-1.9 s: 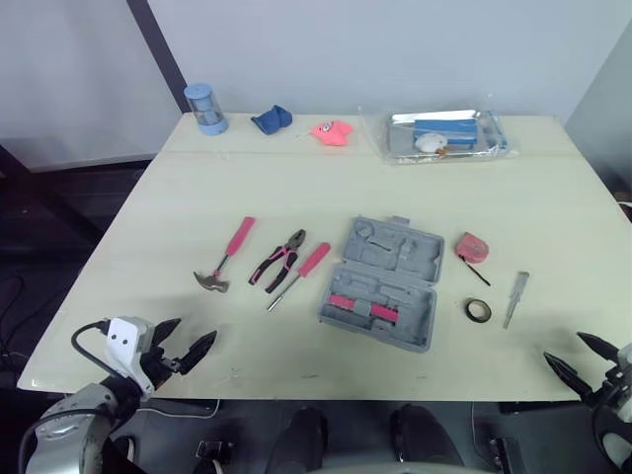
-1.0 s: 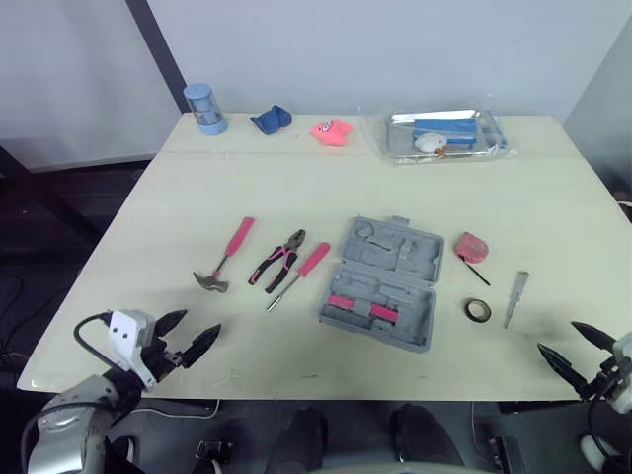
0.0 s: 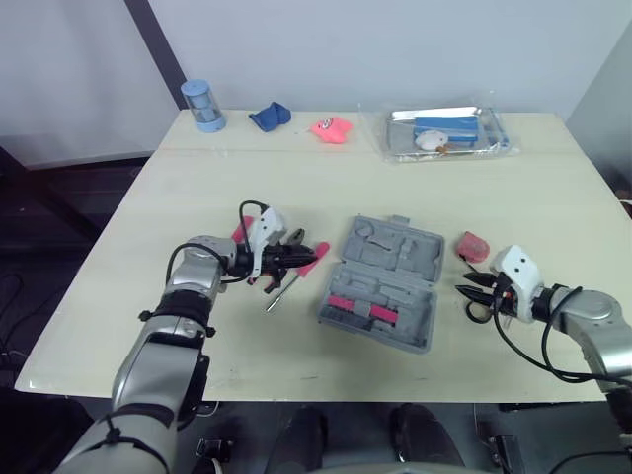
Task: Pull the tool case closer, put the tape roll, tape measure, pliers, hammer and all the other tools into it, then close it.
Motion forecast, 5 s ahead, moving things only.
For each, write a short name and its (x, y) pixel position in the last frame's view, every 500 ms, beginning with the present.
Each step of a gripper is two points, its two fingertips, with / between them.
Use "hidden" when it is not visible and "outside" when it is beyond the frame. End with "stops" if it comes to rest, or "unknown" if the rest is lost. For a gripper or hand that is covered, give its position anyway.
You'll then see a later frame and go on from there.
grey tool case: (383, 283) (383, 283) (383, 283) (383, 284) (382, 286) (381, 288) (377, 299) (371, 312) (368, 333) (366, 346) (369, 351)
left gripper: (315, 251)/(319, 258) (330, 258)/(295, 287) (333, 262)/(299, 292) (336, 265)/(302, 295) (338, 266)/(303, 296) (341, 267)/(304, 297) (335, 282)/(294, 313) (326, 300)/(280, 333) (319, 323)/(268, 360) (316, 333)/(263, 372) (318, 340)/(263, 377)
right gripper: (454, 286)/(462, 275) (441, 288)/(472, 298) (436, 287)/(467, 301) (432, 287)/(464, 303) (429, 288)/(462, 305) (427, 289)/(460, 308) (423, 297)/(457, 322) (418, 307)/(452, 338) (414, 322)/(451, 355) (414, 334)/(453, 368) (415, 338)/(456, 372)

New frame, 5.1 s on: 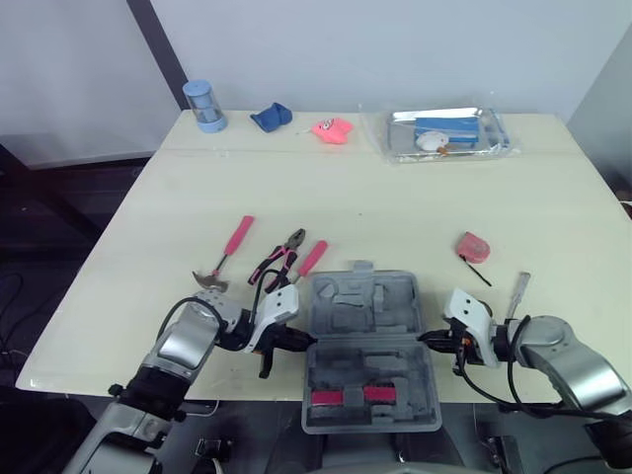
black tape roll: (478, 311) hidden hidden hidden hidden (478, 311) (478, 311) (478, 311) (478, 311) (478, 311) (475, 295)
left gripper: (318, 341)/(263, 378) (319, 341)/(263, 378) (320, 341)/(263, 378) (321, 341)/(264, 377) (255, 335)/(232, 357) (190, 329)/(200, 338) (180, 320)/(202, 341) (233, 300)/(248, 342) (296, 302)/(297, 360) (313, 302)/(310, 366) (310, 297)/(310, 358)
right gripper: (416, 339)/(457, 372) (421, 341)/(463, 375) (426, 344)/(468, 378) (432, 347)/(474, 381) (497, 339)/(522, 354) (562, 332)/(570, 326) (563, 345)/(586, 322) (519, 344)/(534, 302) (490, 349)/(487, 306) (484, 330)/(477, 306) (481, 308)/(472, 288)

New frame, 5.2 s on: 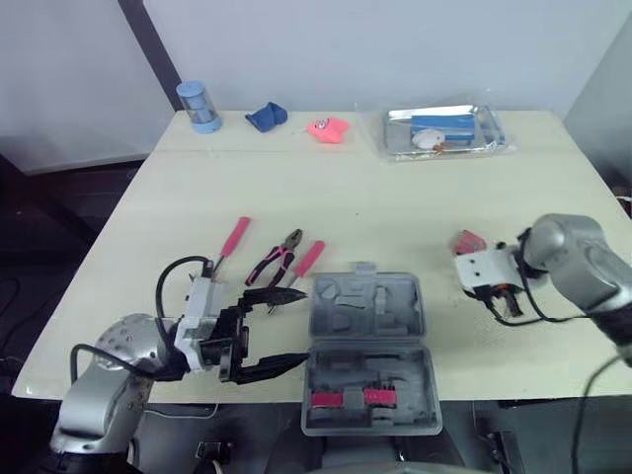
black tape roll: (474, 287) hidden hidden hidden hidden hidden (325, 289) stops
left gripper: (308, 295)/(310, 355) (246, 286)/(274, 329) (219, 283)/(255, 317) (216, 286)/(250, 320) (217, 286)/(250, 321) (217, 286)/(250, 320) (219, 285)/(250, 319) (222, 285)/(252, 320) (219, 284)/(248, 318) (200, 290)/(231, 319) (181, 295)/(213, 320)
right gripper: (480, 299)/(470, 279) (378, 284)/(368, 265) (329, 300)/(322, 278) (326, 303)/(320, 279) (324, 307)/(318, 278) (327, 303)/(318, 277) (325, 299)/(320, 276) (318, 298)/(325, 276) (330, 297)/(336, 278) (383, 286)/(393, 269) (436, 274)/(450, 259)

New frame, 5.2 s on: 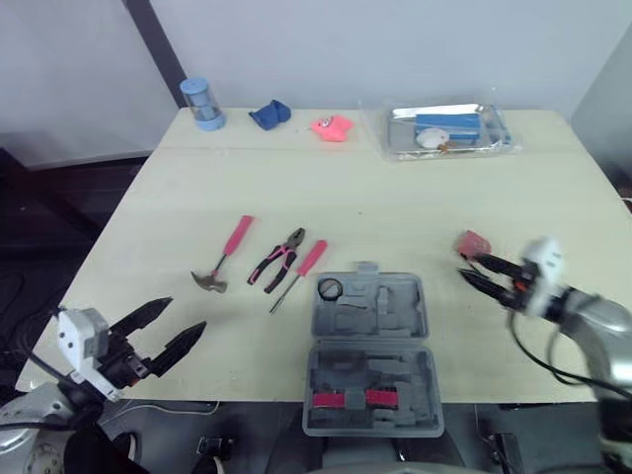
pink tape measure: (472, 248) (472, 248) (472, 248) (472, 248) (472, 248) (473, 249) (472, 254) (470, 257) (470, 257) (470, 257) (471, 263)
left gripper: (173, 297)/(206, 321) (128, 339)/(164, 349) (138, 326)/(175, 339) (198, 287)/(228, 314) (249, 261)/(271, 301) (270, 255)/(288, 302) (277, 259)/(293, 312) (283, 263)/(295, 318) (287, 259)/(297, 316) (291, 258)/(301, 315) (294, 262)/(302, 319)
right gripper: (457, 270)/(473, 256) (551, 332)/(582, 319) (558, 326)/(595, 312) (508, 292)/(543, 277) (461, 275)/(492, 263) (456, 277)/(475, 271) (464, 279)/(471, 277) (457, 276)/(466, 274) (459, 279)/(479, 274) (462, 278)/(472, 274) (464, 283)/(470, 280)

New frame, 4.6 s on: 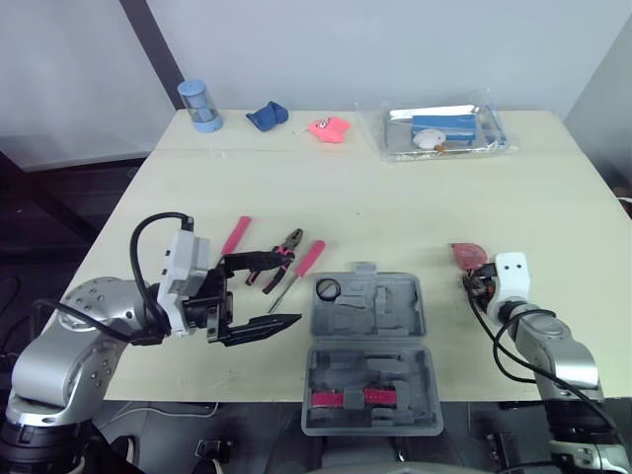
pink tape measure: (470, 257) (471, 265) (458, 315) (454, 330) (453, 335) (451, 342) stops
left gripper: (291, 258)/(302, 315) (295, 263)/(302, 320) (299, 281)/(296, 345) (302, 287)/(297, 351) (302, 287)/(297, 351) (302, 286)/(296, 352) (302, 288)/(296, 354) (302, 292)/(296, 357) (302, 297)/(293, 364) (302, 300)/(289, 369) (300, 300)/(288, 368)
right gripper: (462, 277)/(469, 275) (464, 284)/(470, 281) (451, 340)/(456, 336) (447, 354)/(452, 350) (444, 359)/(449, 355) (437, 365)/(443, 362) (482, 406)/(497, 384) (480, 372)/(490, 326) (456, 365)/(461, 320) (449, 364)/(454, 321) (448, 361)/(452, 325)

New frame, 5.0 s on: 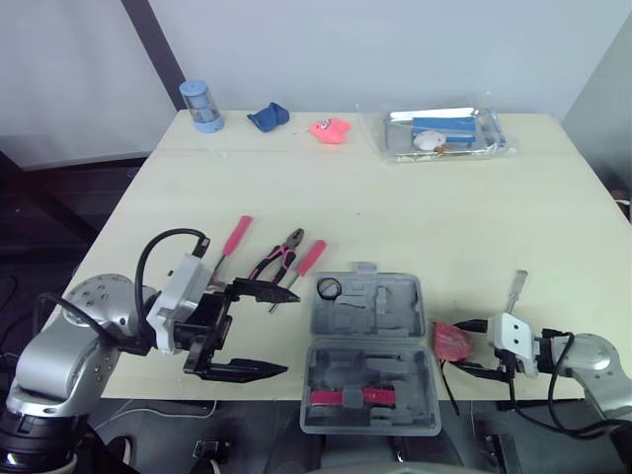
pink tape measure: (451, 342) (480, 336) (443, 291) (413, 290) (404, 291) (403, 292) (403, 292) (402, 292) stops
left gripper: (300, 300)/(288, 368) (297, 294)/(289, 359) (277, 281)/(279, 341) (271, 275)/(275, 331) (274, 276)/(277, 333) stops
right gripper: (448, 361)/(452, 325) (479, 356)/(481, 319) (445, 310)/(442, 273) (420, 305)/(413, 275) (411, 307)/(404, 276) (409, 310)/(403, 275) (409, 291)/(409, 271) (402, 290)/(403, 270) (397, 293)/(399, 274) stops

